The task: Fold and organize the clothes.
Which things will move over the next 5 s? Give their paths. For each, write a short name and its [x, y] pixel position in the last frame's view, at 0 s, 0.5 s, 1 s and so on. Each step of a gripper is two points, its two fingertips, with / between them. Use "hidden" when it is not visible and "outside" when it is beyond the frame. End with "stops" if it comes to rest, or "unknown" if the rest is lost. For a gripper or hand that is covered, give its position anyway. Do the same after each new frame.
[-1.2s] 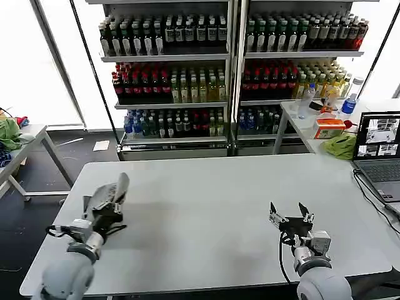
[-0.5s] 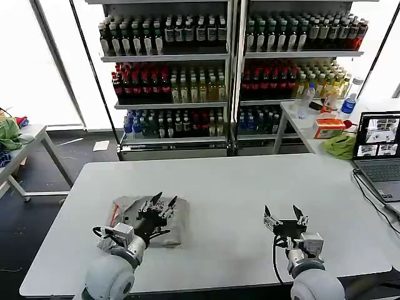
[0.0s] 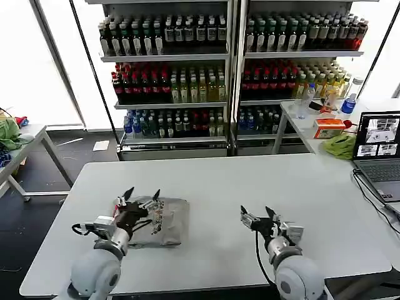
folded gray shirt in plastic bag: [148, 223] [148, 223] [148, 223] [148, 223] [148, 223] [148, 223] [149, 223] [158, 224] [174, 226] [196, 228] [213, 231]
robot's left gripper: [139, 189]/[161, 192] [108, 190]/[131, 189] [97, 194]/[121, 192] [98, 197]/[121, 195] [97, 198]/[120, 196] [96, 197]/[120, 195] [96, 196]/[120, 193] [96, 197]/[119, 194] [100, 197]/[123, 194] [97, 195]/[120, 192] [98, 193]/[122, 191]
robot's right gripper: [239, 204]/[261, 205] [191, 198]/[210, 198] [166, 213]/[186, 212] [175, 221]/[194, 220] [179, 226]/[192, 226] [174, 229]/[186, 228] [181, 231]/[181, 231] [188, 230]/[188, 230] [209, 227]/[209, 227] [234, 229]/[234, 229] [242, 238]/[262, 241]

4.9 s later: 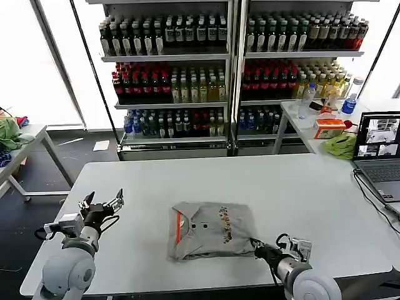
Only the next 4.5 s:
robot's left gripper: [98, 193]/[121, 190] [99, 193]/[122, 190] [100, 196]/[123, 194] [101, 199]/[125, 196] [101, 199]/[125, 197] [100, 196]/[123, 194] [100, 191]/[123, 188] [99, 188]/[124, 185] [95, 186]/[119, 182] [95, 185]/[120, 182]
robot's right gripper: [243, 237]/[254, 238] [252, 230]/[272, 233] [239, 215]/[259, 217] [228, 225]/[247, 226] [228, 231]/[247, 234] [233, 228]/[251, 232] [260, 198]/[281, 200] [294, 184]/[319, 186] [303, 182]/[329, 184] [305, 182]/[330, 184]

